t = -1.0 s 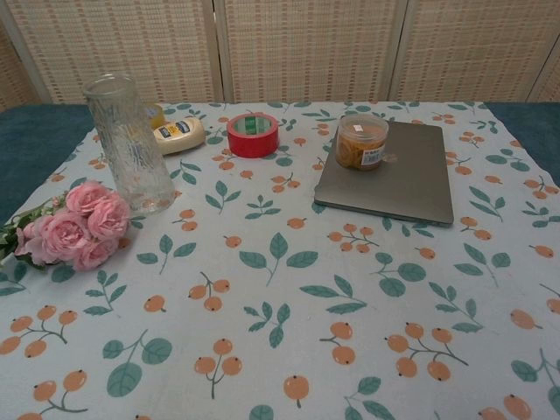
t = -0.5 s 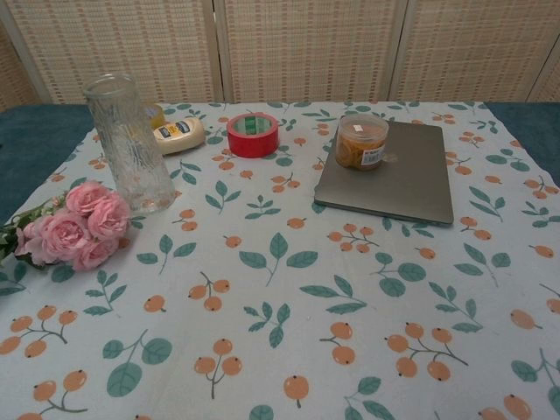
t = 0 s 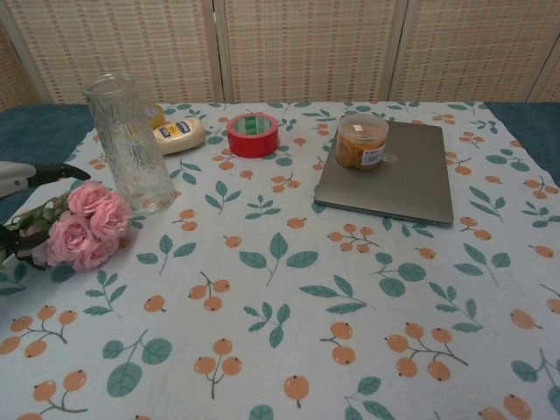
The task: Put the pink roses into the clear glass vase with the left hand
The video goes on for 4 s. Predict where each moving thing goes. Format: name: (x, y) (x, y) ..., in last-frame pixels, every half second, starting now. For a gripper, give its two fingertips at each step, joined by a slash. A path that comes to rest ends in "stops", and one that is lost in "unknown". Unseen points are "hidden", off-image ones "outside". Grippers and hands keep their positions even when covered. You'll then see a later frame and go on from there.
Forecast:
pink rose bouquet: (63, 229) (59, 237) (44, 195) (10, 84) (75, 25) (92, 21) (97, 37) (91, 48) (77, 52)
left gripper: (90, 177)/(48, 235) (74, 210)/(43, 264) (58, 241)/(49, 255) outside outside outside outside (78, 44)/(76, 62) (51, 31)/(49, 60)

